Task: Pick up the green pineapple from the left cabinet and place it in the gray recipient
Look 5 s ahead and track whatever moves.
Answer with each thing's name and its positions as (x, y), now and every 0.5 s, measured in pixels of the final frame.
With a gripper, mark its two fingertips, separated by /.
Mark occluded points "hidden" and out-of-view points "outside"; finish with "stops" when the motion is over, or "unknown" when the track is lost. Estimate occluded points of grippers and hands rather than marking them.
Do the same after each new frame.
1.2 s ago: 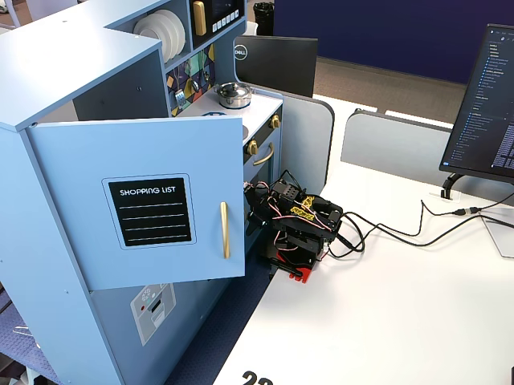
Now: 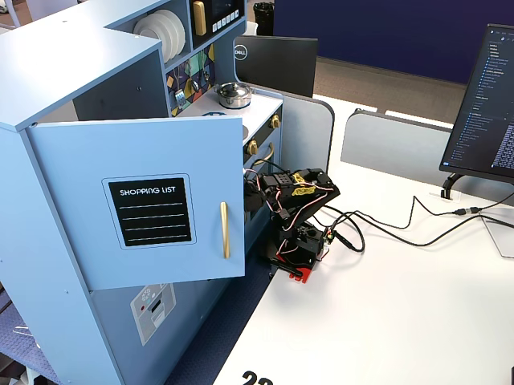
green toy pineapple: hidden hidden hidden hidden hidden hidden (226, 109) (223, 105) (207, 109) (183, 120) hidden
black robot gripper: (209, 207)/(209, 201) (190, 210)/(190, 194) (176, 216)/(175, 197) (165, 215)/(164, 200) (165, 209)/(164, 198) (176, 199)/(176, 188) (201, 143)/(208, 135) (209, 110)/(220, 104) (195, 115)/(207, 109) (174, 128)/(186, 120) (196, 152)/(204, 145)

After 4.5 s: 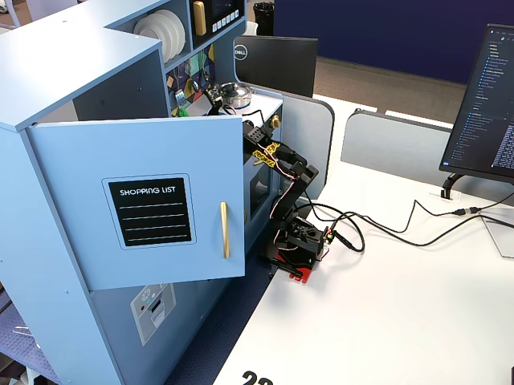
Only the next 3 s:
black robot gripper: (174, 128)/(186, 120) (196, 152)/(204, 145) (217, 176)/(222, 170) (220, 199)/(224, 195) (224, 222)/(226, 219) stops

